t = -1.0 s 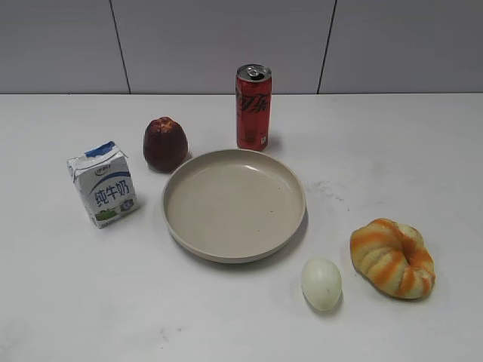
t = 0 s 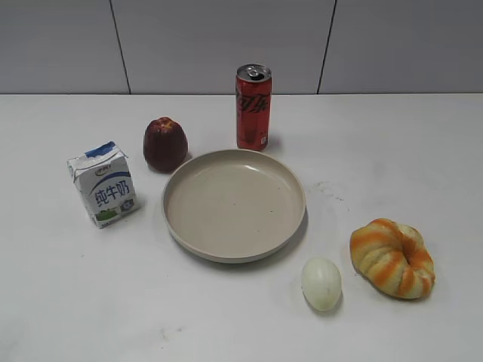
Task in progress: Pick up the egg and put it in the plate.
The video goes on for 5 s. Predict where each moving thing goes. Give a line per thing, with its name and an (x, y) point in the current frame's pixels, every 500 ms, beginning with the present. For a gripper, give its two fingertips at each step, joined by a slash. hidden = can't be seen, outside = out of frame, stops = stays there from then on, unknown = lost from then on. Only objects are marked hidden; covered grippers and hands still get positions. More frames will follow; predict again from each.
pale white egg: (321, 284) (321, 284) (321, 284) (321, 284) (321, 284) (276, 170) (256, 186) (253, 191) (250, 196) stops
robot's right gripper: outside outside (331, 246)/(379, 229) (292, 282)/(338, 270) (300, 289)/(334, 280) (253, 178)/(284, 168) (235, 193)/(263, 181) (228, 200)/(265, 184) (280, 107)/(322, 80) (420, 119)/(473, 86) outside

